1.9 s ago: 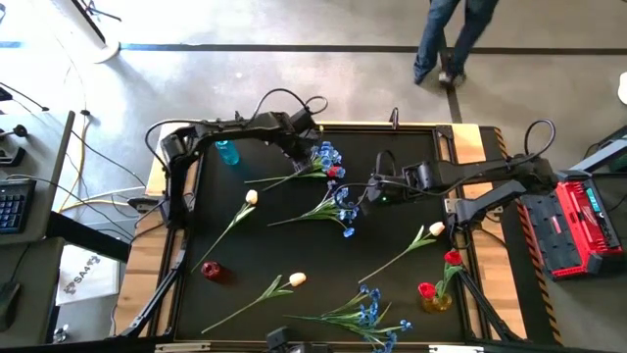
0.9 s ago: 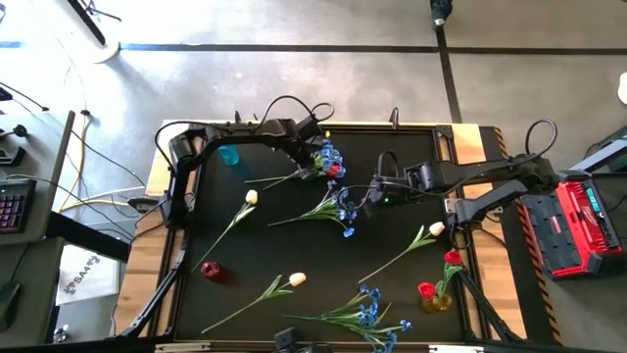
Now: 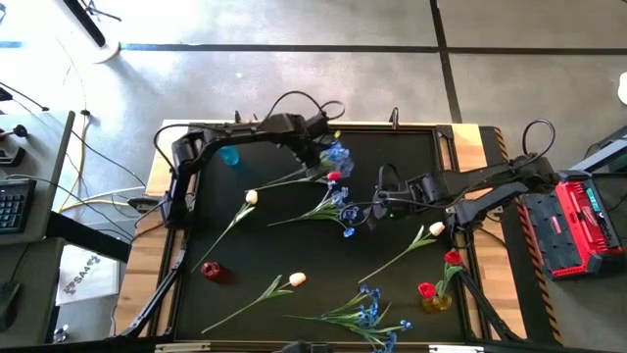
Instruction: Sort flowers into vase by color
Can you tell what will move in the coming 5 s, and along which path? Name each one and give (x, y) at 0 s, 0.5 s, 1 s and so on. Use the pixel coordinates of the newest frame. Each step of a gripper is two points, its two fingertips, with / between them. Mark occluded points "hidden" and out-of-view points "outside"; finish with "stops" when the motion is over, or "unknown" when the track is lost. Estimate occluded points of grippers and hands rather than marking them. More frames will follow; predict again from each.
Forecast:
red tulip: (300, 181) (300, 177) (300, 177) (300, 177) (302, 176) (307, 171) (324, 166) (352, 155) (371, 154) (379, 166) (412, 176)
blue flower bunch: (323, 163) (324, 143) (322, 148) stops
left gripper: (313, 170)/(312, 167) (315, 149)/(313, 146) (310, 161)/(305, 152) (303, 176)/(299, 167) (301, 179)/(299, 172) (305, 174)/(303, 170) (322, 169)/(321, 166) (349, 165)/(348, 162) (367, 169)/(367, 166) (377, 180)/(377, 177) (374, 192)/(376, 185)
right gripper: (369, 217)/(369, 205) (369, 217)/(369, 205) (368, 215)/(368, 203) (368, 215)/(368, 203) (369, 214)/(370, 201) (371, 212)/(374, 195) (365, 187)/(372, 175) (368, 168)/(379, 159) (375, 168)/(382, 158) (378, 172)/(382, 167) (409, 180)/(411, 176)

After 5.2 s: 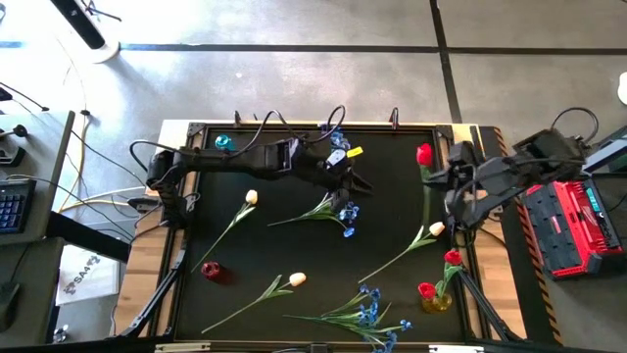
red tulip: (426, 179) (441, 214) (446, 247) (449, 273) (451, 285) (452, 293) (446, 294) (436, 291) stops
left gripper: (371, 196)/(374, 187) (369, 194)/(369, 185) (369, 195)/(369, 186) (369, 192)/(370, 184) (370, 190)/(371, 182) (371, 190)/(371, 183) (372, 191)/(371, 184) (372, 198)/(370, 189) (363, 210)/(363, 201) (339, 215)/(340, 204) (320, 215)/(318, 204)
right gripper: (423, 182)/(424, 178) (439, 216)/(440, 212) (446, 249)/(446, 245) (451, 274)/(450, 270) (455, 286)/(454, 281) (457, 294)/(456, 286) (460, 296)/(459, 283) (465, 293)/(463, 278) (462, 272)/(461, 262) (451, 231)/(451, 224) (434, 198)/(437, 190)

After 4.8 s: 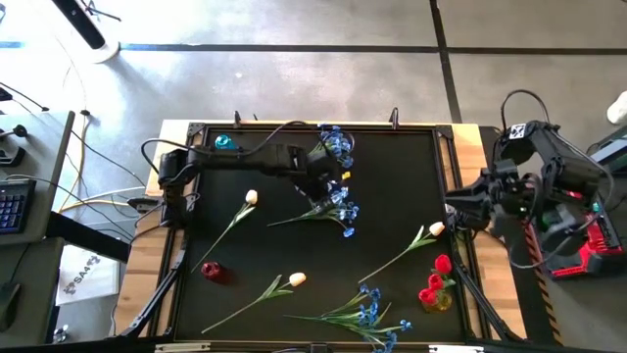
blue flower bunch: (326, 209) (326, 209) (327, 210) (328, 210) (329, 206) (328, 180) (322, 155) (321, 156) (321, 159) (317, 167) (317, 171)
left gripper: (322, 215)/(321, 203) (315, 217)/(312, 206) (313, 216)/(311, 208) (311, 215)/(310, 209) (310, 211)/(309, 207) (312, 191)/(311, 187) (307, 166)/(307, 162) (307, 170)/(307, 166) (313, 179)/(313, 175) (315, 184)/(316, 179) (320, 188)/(321, 182)
right gripper: (444, 201)/(445, 194) (415, 192)/(422, 180) (392, 193)/(399, 181) (369, 194)/(377, 183) (350, 192)/(358, 181) (344, 187)/(352, 175) (327, 188)/(335, 178) (315, 175)/(324, 163) (315, 175)/(322, 164) (314, 176)/(317, 170) (315, 176)/(318, 170)

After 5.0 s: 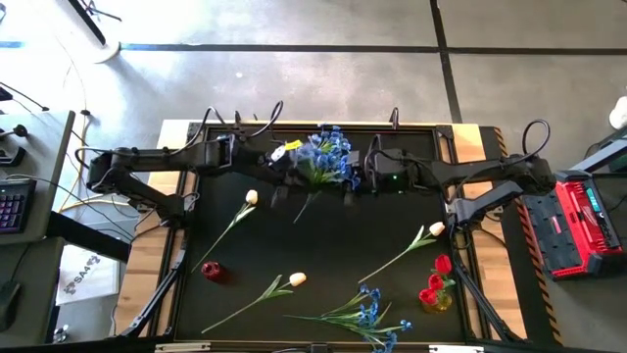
blue flower bunch: (317, 171) (306, 171) (260, 171) (237, 184) (209, 208) (188, 214) (201, 204) (194, 203) (173, 211) (171, 222) (178, 234)
left gripper: (320, 188)/(321, 182) (301, 185)/(302, 181) (262, 186)/(263, 182) (244, 199)/(245, 195) (214, 222)/(217, 218) (192, 227)/(196, 223) (207, 215)/(211, 211) (202, 214)/(206, 211) (181, 225)/(185, 222) (178, 236)/(182, 233) (183, 243)/(187, 240)
right gripper: (315, 176)/(318, 170) (313, 176)/(320, 164) (311, 173)/(319, 163) (306, 196)/(311, 185) (308, 198)/(314, 186) (311, 188)/(319, 176) (311, 194)/(319, 181) (312, 200)/(319, 187) (313, 203)/(321, 192) (315, 198)/(323, 187) (316, 191)/(325, 181)

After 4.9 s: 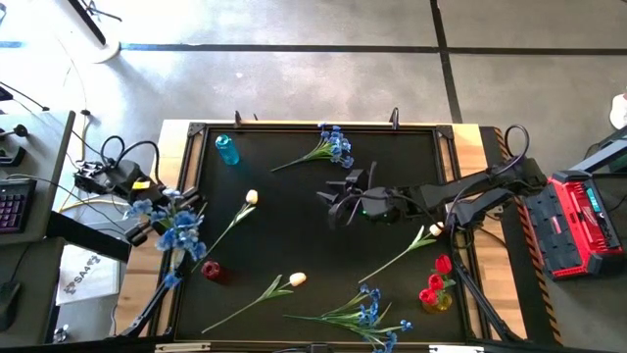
blue flower bunch: (177, 233) (178, 235) (198, 231) (202, 239) (202, 249) (202, 257) (202, 263) stops
left gripper: (183, 243)/(187, 240) (184, 244)/(188, 241) (200, 241)/(204, 238) (203, 246)/(207, 243) (202, 252)/(208, 248) (192, 257)/(207, 246) (182, 262)/(206, 245) (174, 262)/(199, 246) (165, 263)/(193, 248) (178, 245)/(201, 230) (206, 216)/(218, 198)
right gripper: (316, 193)/(325, 182) (316, 182)/(326, 174) (315, 176)/(325, 168) (315, 177)/(325, 169) (314, 180)/(324, 171) (313, 185)/(323, 176) (312, 190)/(321, 180) (312, 193)/(320, 183) (312, 196)/(320, 186) (313, 198)/(319, 188) (315, 200)/(318, 189)

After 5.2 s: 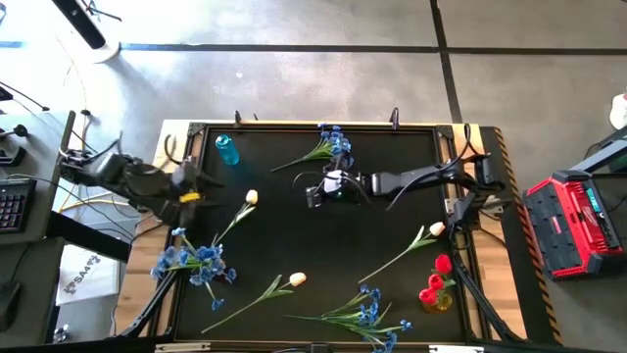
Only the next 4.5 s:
blue flower bunch: (322, 148) (322, 148) (322, 148) (322, 148) (322, 148) (323, 147) (323, 160) (322, 180) (311, 209) (291, 218)
left gripper: (218, 204)/(225, 185) (255, 206)/(254, 190) (279, 184)/(279, 171) (287, 172)/(284, 160) (292, 168)/(288, 158) (292, 163)/(290, 159) (290, 173)/(290, 169) (287, 191)/(287, 187) (279, 215)/(280, 211) (272, 226)/(273, 222)
right gripper: (315, 201)/(317, 189) (319, 216)/(322, 202) (330, 227)/(332, 214) (335, 233)/(337, 219) (336, 234)/(338, 221) (335, 233)/(337, 219) (326, 228)/(330, 215) (312, 223)/(319, 212) (306, 229)/(316, 217) (288, 231)/(297, 219)

